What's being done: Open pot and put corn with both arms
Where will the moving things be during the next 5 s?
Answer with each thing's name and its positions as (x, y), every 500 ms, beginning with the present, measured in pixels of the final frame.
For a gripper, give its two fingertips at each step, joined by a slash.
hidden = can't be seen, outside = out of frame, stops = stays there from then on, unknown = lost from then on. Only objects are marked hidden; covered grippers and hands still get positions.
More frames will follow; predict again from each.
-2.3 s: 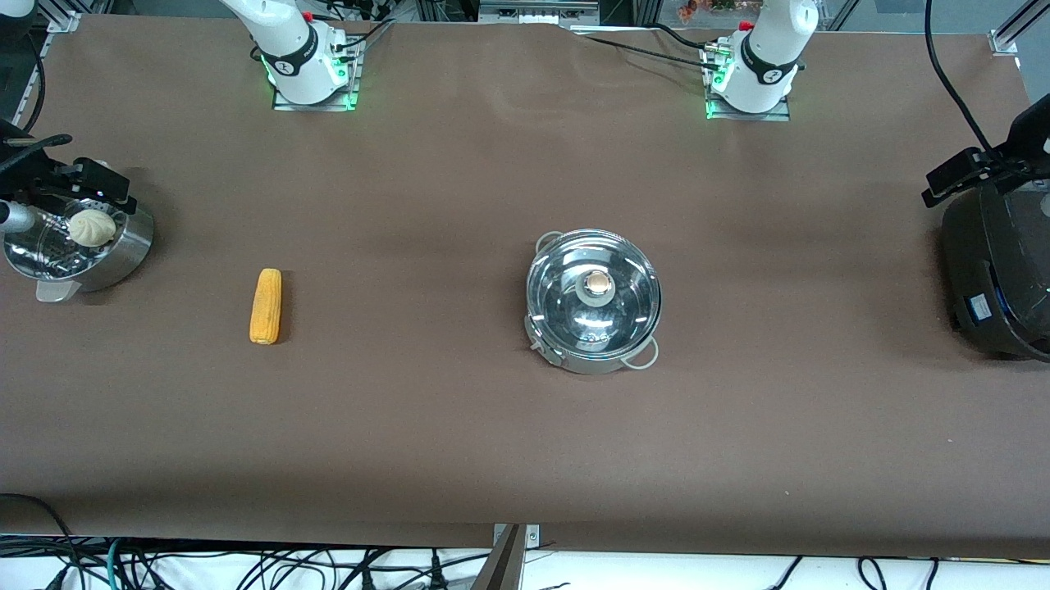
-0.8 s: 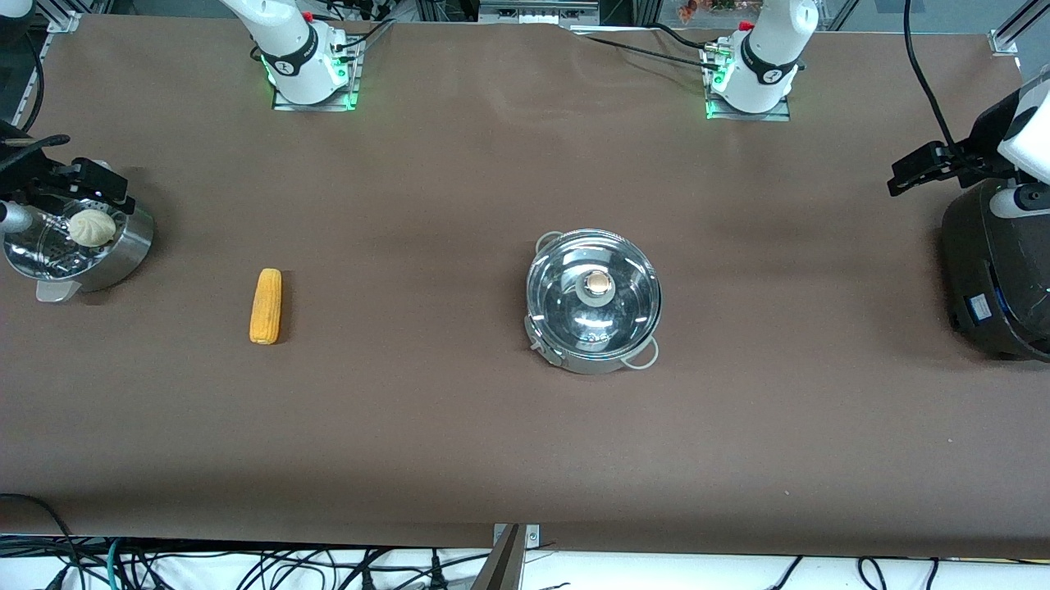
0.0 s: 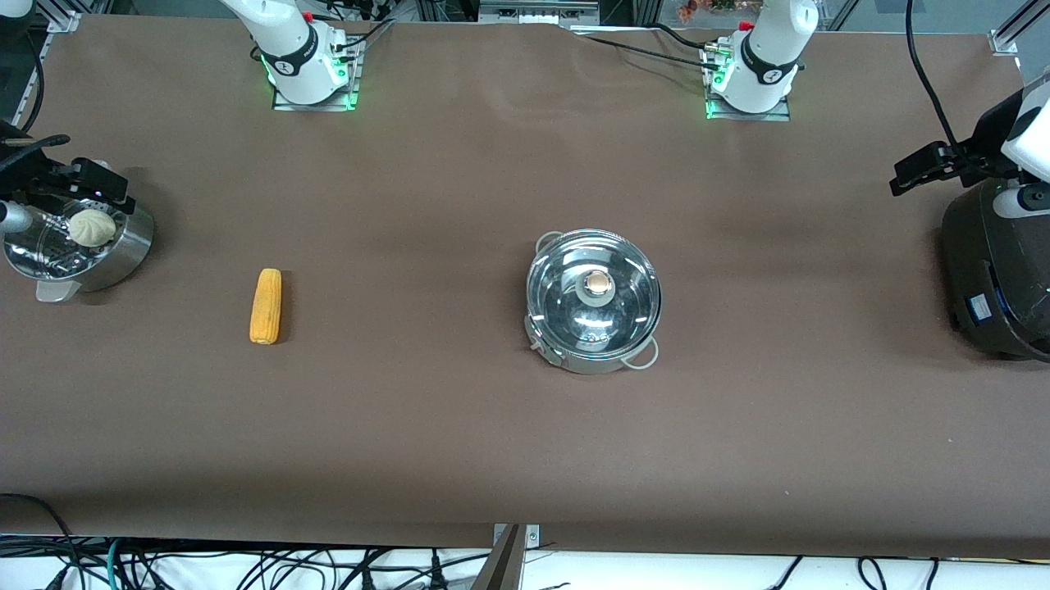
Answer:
robot's left gripper: (894, 188)/(960, 180) (896, 188)/(961, 180) (896, 188)/(961, 180) (896, 188)/(962, 180) (896, 190)/(961, 181) (866, 216)/(926, 209) (762, 231)/(821, 230) (656, 259)/(710, 257) (584, 259)/(634, 257) (569, 267)/(617, 265) (573, 280)/(618, 277)
robot's right gripper: (64, 209)/(129, 208) (64, 209)/(129, 208) (59, 209)/(125, 209) (77, 234)/(138, 234) (103, 262)/(160, 262) (157, 313)/(211, 311) (215, 340)/(262, 338) (230, 333)/(275, 331) (242, 323)/(285, 321) (237, 318)/(279, 317) (235, 312)/(276, 311)

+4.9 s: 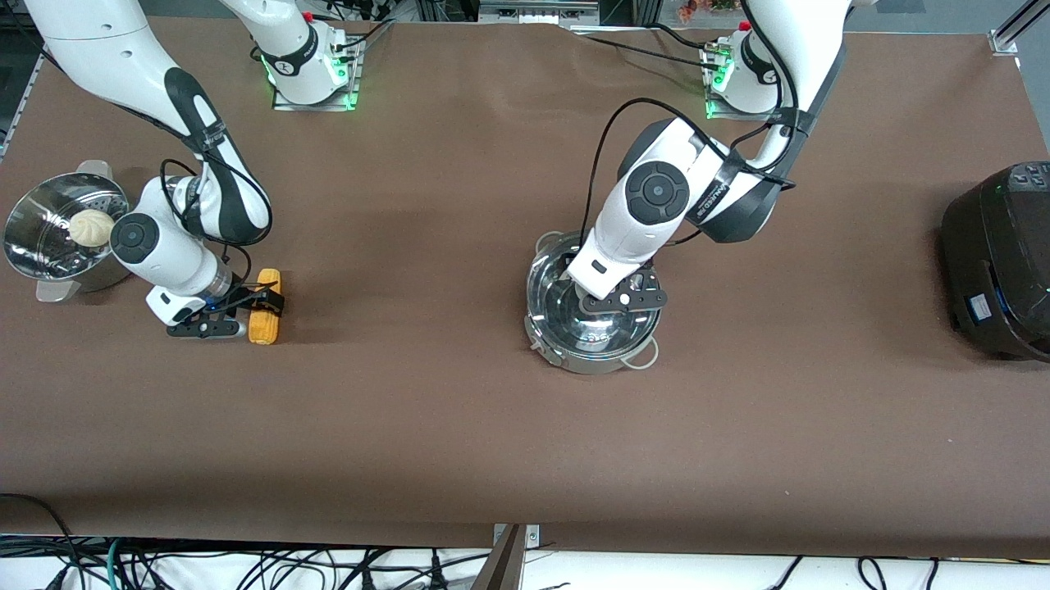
yellow corn cob: (266, 306) (264, 306) (264, 308) (260, 313) (252, 319) (291, 305) (334, 289) (468, 260) (561, 261) (593, 283) (596, 296)
glass pot lid with knob: (594, 293) (594, 293) (594, 293) (594, 293) (594, 293) (654, 297) (717, 301) (786, 316) (799, 329) (784, 329) (784, 329)
robot's left gripper: (572, 278)/(617, 275) (573, 281)/(616, 278) (574, 283)/(612, 280) (578, 283)/(607, 282) (580, 284)/(606, 282) (599, 281)/(627, 278) (707, 290)/(735, 290) (795, 307)/(822, 311) (795, 320)/(819, 325) (782, 321)/(805, 325) (777, 314)/(818, 323)
robot's right gripper: (234, 313)/(276, 312) (238, 310)/(278, 309) (254, 312)/(274, 311) (255, 319)/(271, 319) (244, 325)/(261, 324) (231, 322)/(249, 319) (320, 296)/(340, 295) (469, 264)/(489, 263) (556, 263)/(574, 262) (586, 287)/(603, 286) (589, 298)/(606, 297)

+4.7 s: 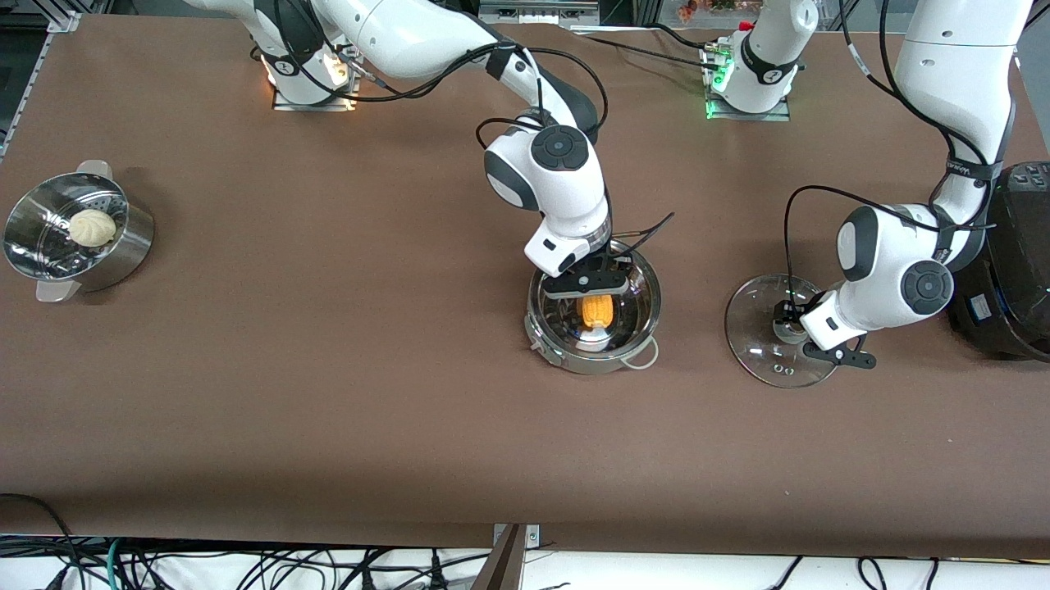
yellow corn cob: (597, 293) (596, 298) (594, 301) (598, 306) (605, 306) (613, 306) stops
robot's left gripper: (780, 320)/(808, 326) (786, 297)/(831, 306) (830, 261)/(884, 270) (894, 188)/(960, 199) (930, 140)/(1002, 147) (922, 152)/(992, 156) stops
robot's right gripper: (589, 294)/(606, 293) (588, 299)/(605, 298) (586, 301)/(603, 300) (570, 301)/(614, 297) (526, 289)/(578, 283) (357, 293)/(420, 292) (140, 289)/(208, 287) (34, 284)/(101, 285) (27, 222)/(95, 222) (66, 205)/(129, 204) (86, 194)/(148, 191)

